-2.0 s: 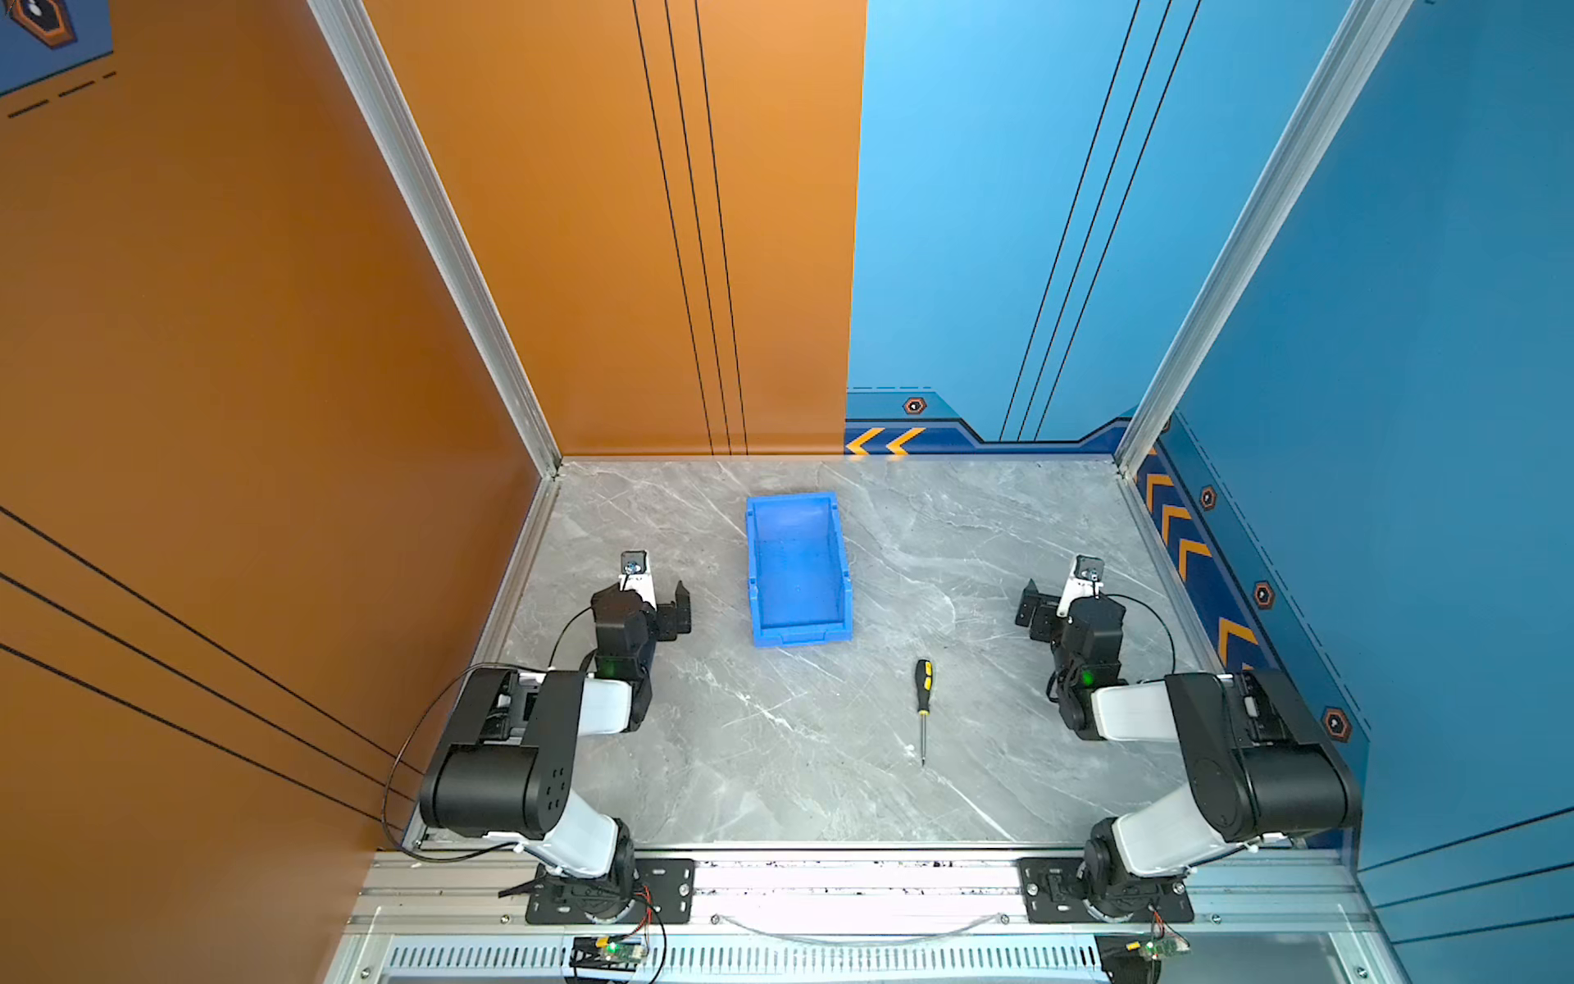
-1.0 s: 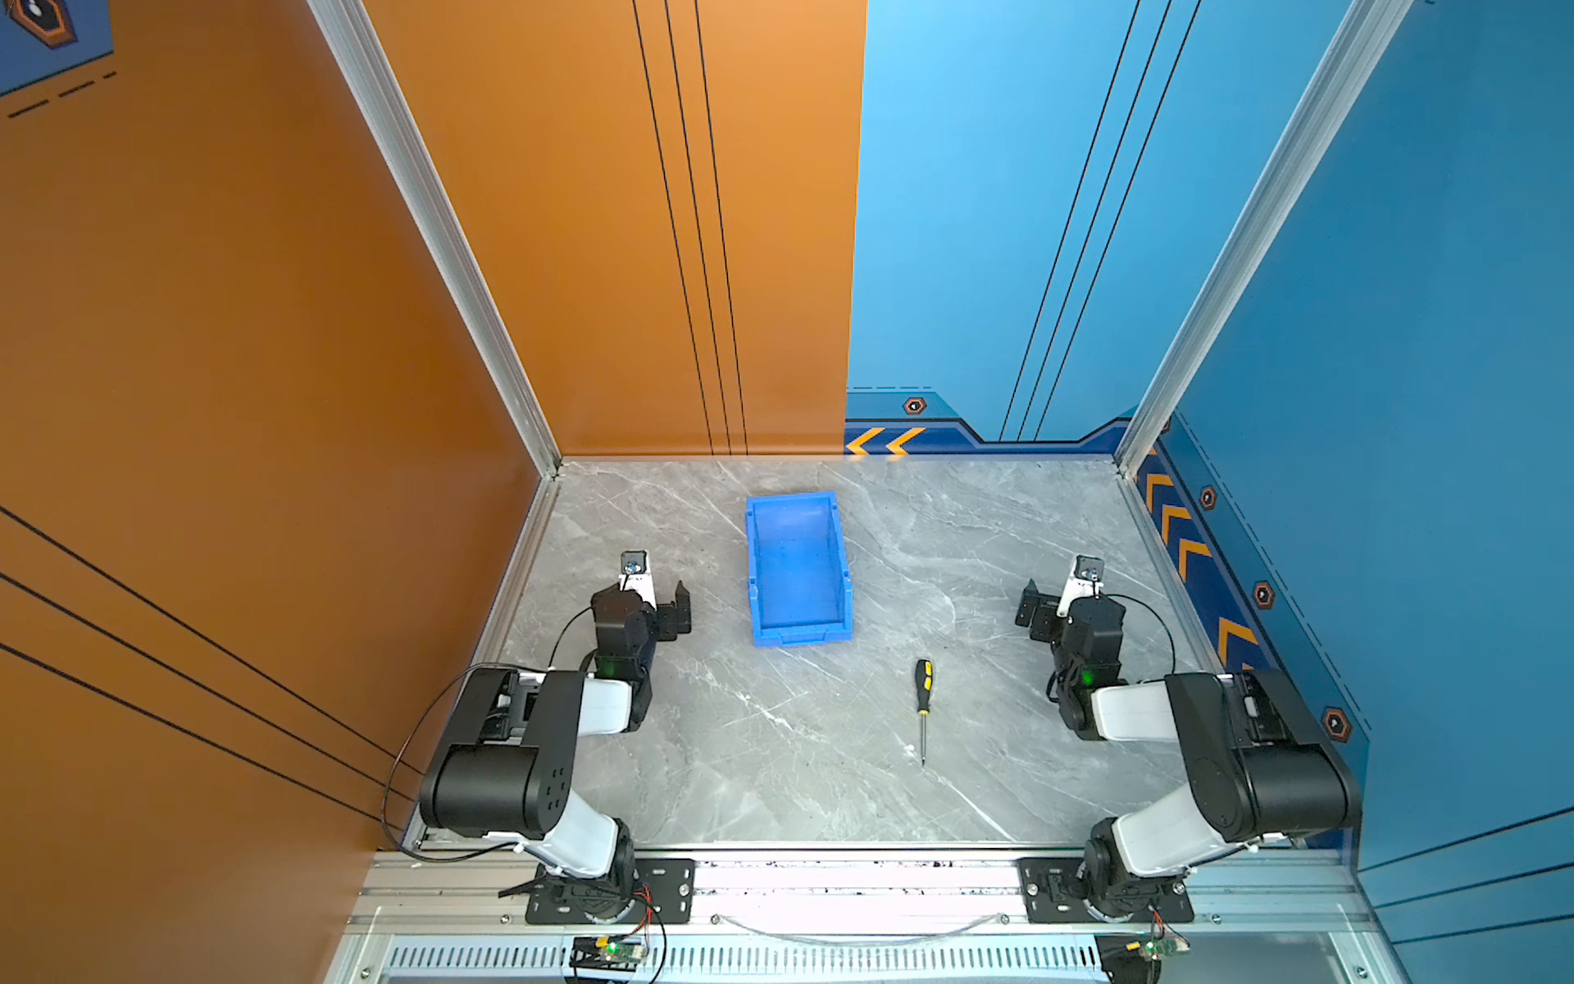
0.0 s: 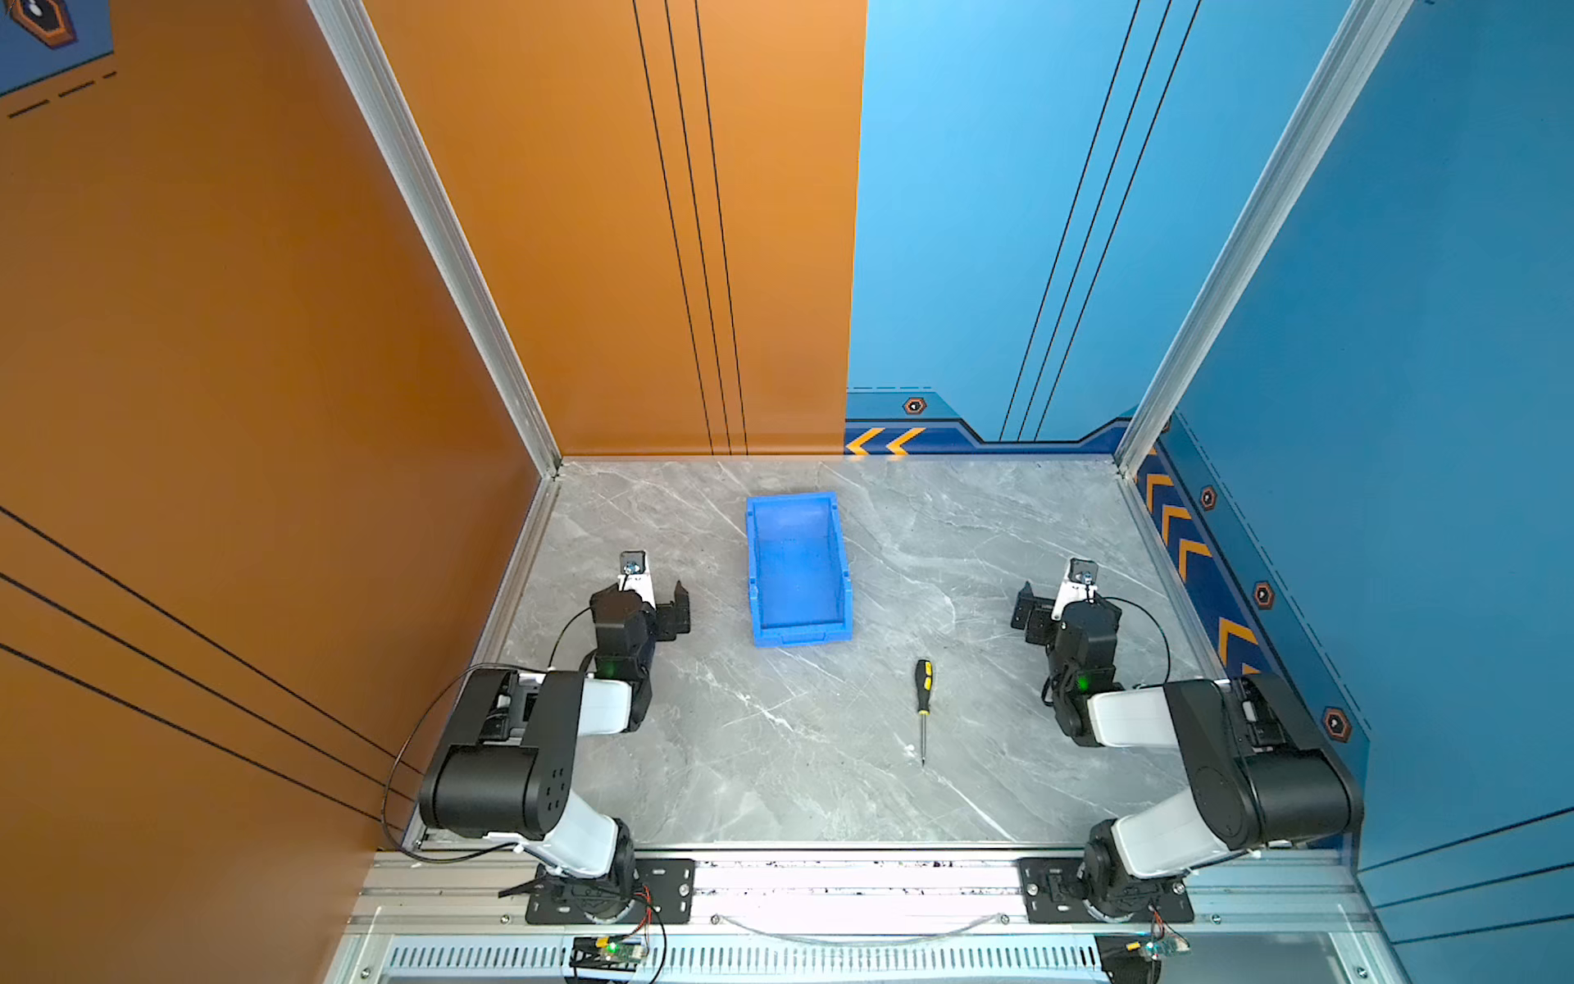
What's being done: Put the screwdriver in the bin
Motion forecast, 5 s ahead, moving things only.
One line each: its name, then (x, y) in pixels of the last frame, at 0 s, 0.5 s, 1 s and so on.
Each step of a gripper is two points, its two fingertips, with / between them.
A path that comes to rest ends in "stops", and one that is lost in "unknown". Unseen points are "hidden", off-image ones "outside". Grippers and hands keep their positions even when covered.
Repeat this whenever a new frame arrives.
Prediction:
black and yellow screwdriver: (922, 706) (922, 706) (922, 706) (922, 706) (922, 706) (922, 706) (922, 706) (921, 706) (924, 706) (908, 686) (854, 600)
robot's left gripper: (619, 586)/(678, 584) (610, 583)/(671, 580) (609, 586)/(674, 579) (613, 640)/(681, 629) (642, 679)/(705, 665) (742, 680)/(796, 698) (798, 696)/(845, 740) (784, 686)/(834, 728) (759, 679)/(813, 716) (744, 669)/(799, 702) (733, 662)/(790, 690)
robot's right gripper: (1027, 585)/(1088, 595) (1026, 576)/(1091, 584) (1041, 566)/(1109, 581) (982, 598)/(1043, 614) (907, 650)/(968, 658) (909, 667)/(965, 677) (915, 680)/(960, 686) (914, 681)/(945, 685) (919, 678)/(932, 680) (899, 652)/(912, 654) (848, 564)/(861, 565)

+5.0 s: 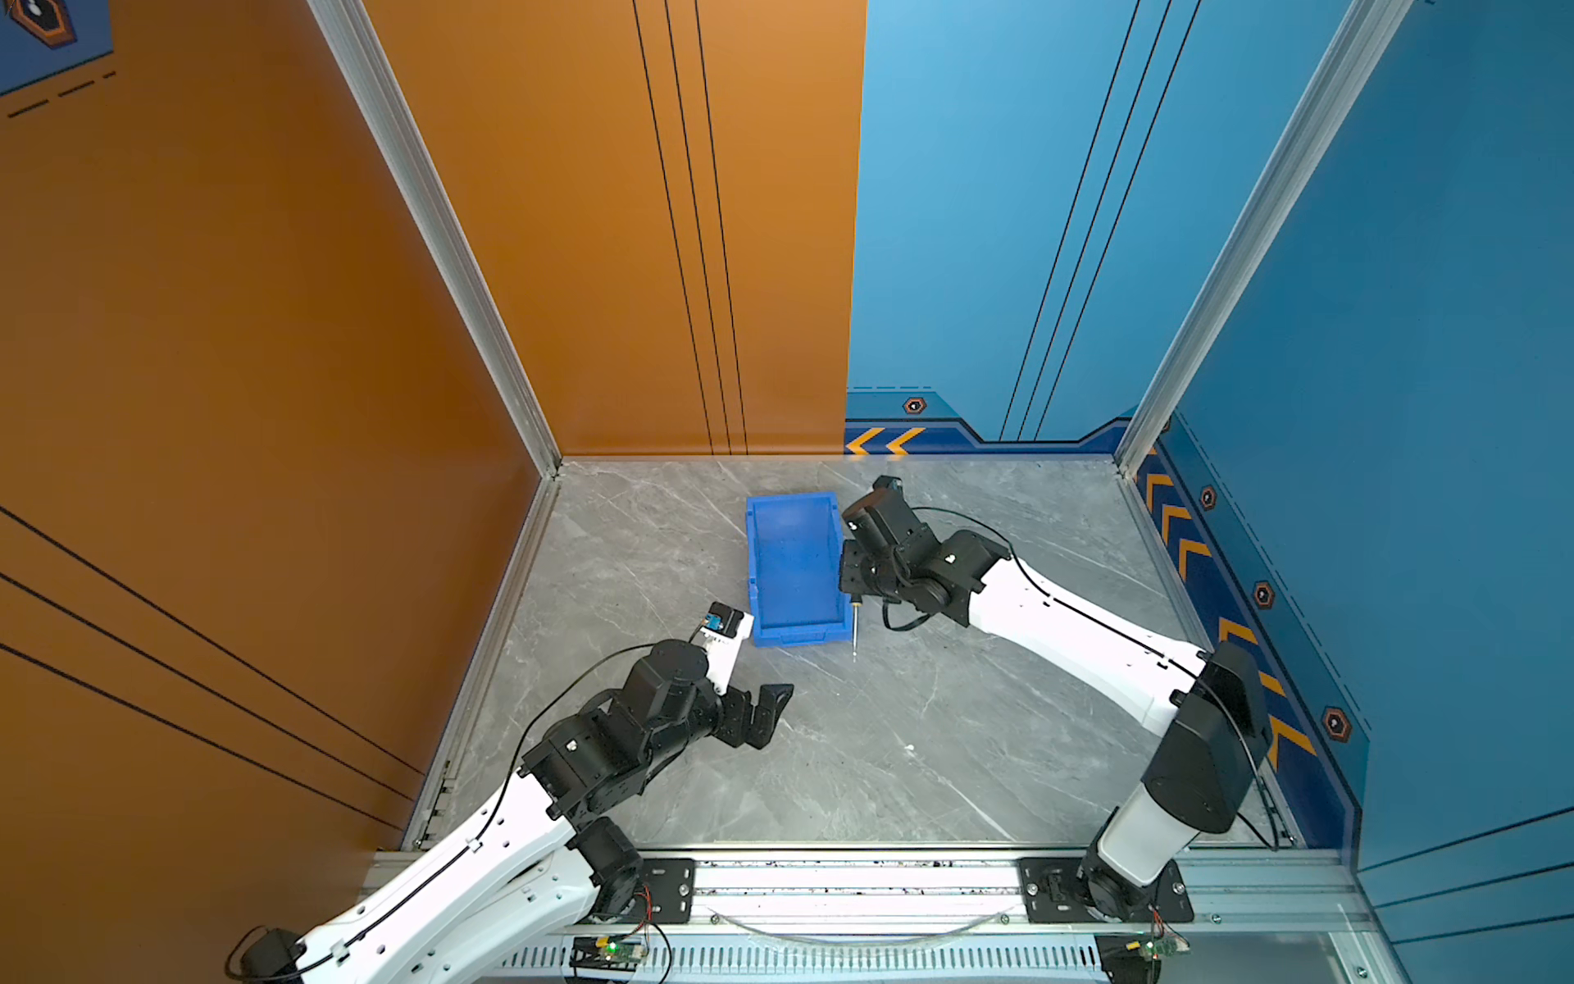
black and yellow screwdriver: (853, 600) (807, 556) (800, 566) (797, 578) stops
robot's left gripper: (733, 662)/(790, 690) (720, 663)/(780, 686) (712, 660)/(774, 678) (708, 663)/(770, 678) (708, 662)/(769, 677) (706, 662)/(768, 675) (704, 667)/(766, 680) (699, 666)/(762, 679) (693, 666)/(757, 678) (669, 638)/(733, 643) (630, 610)/(692, 606)
robot's right gripper: (848, 564)/(861, 565) (798, 524)/(811, 524) (788, 534)/(800, 534) (786, 547)/(798, 547) (787, 559)/(798, 559) (787, 563)/(798, 563) (782, 566)/(801, 566) (778, 556)/(802, 556) (781, 521)/(814, 519) (860, 523)/(910, 522) (966, 534)/(1030, 539)

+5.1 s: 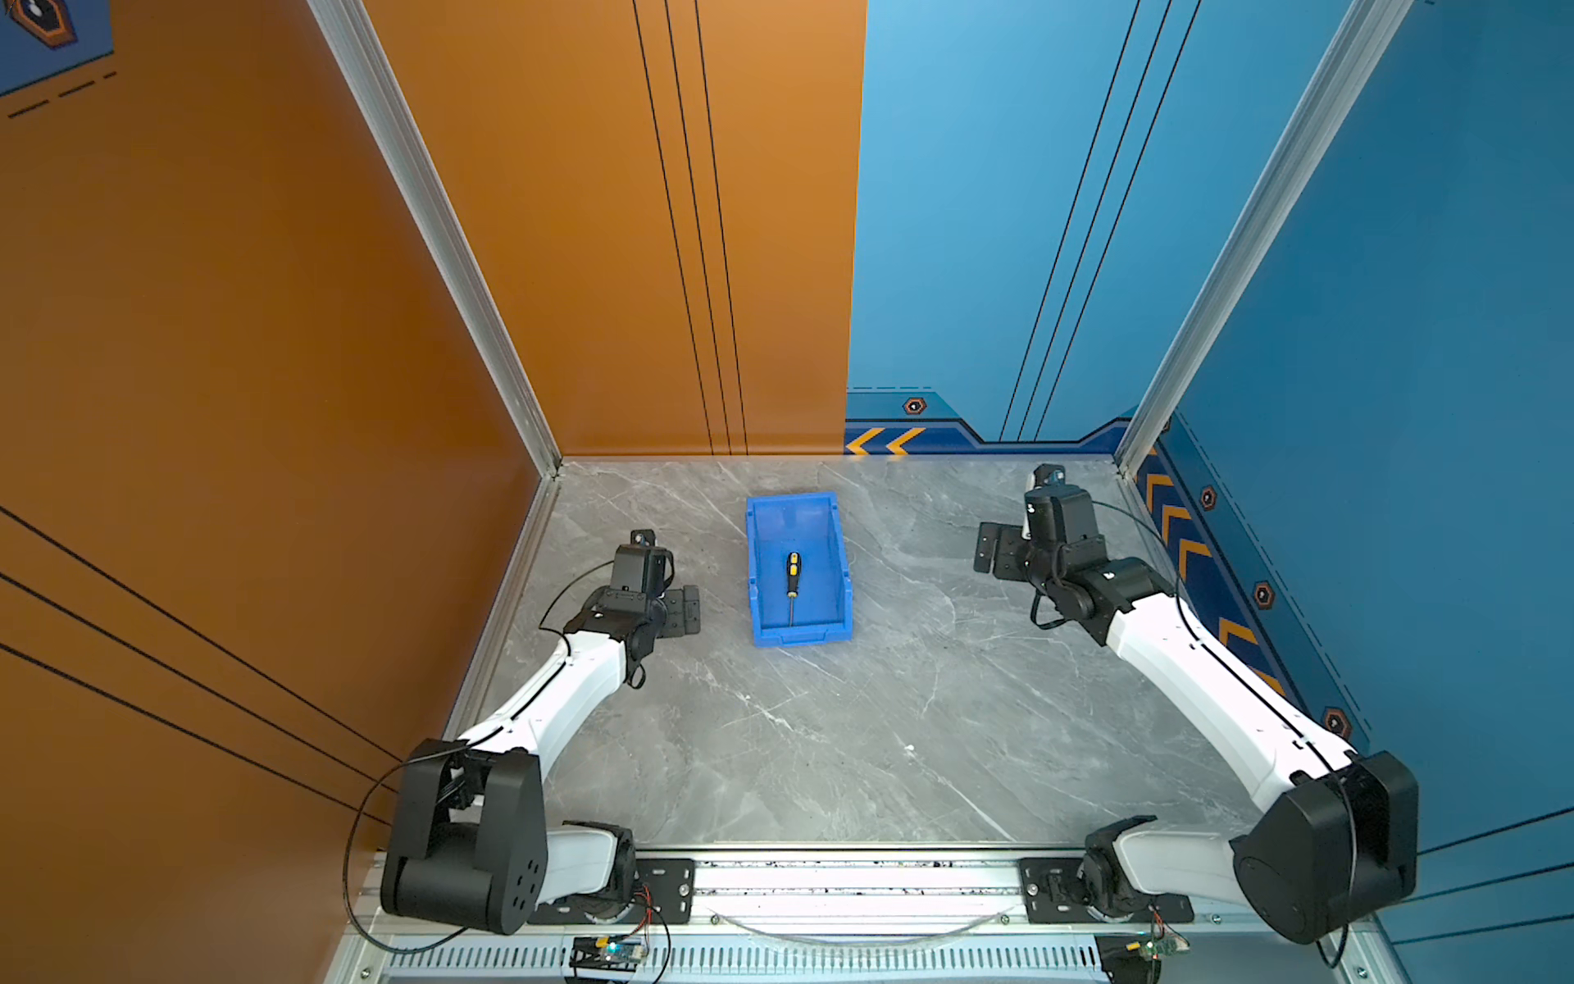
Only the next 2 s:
robot's right gripper: (982, 537)/(1046, 544) (1053, 593)/(1115, 616) (1038, 603)/(1101, 615) (1029, 596)/(1091, 606) (1026, 590)/(1086, 599)

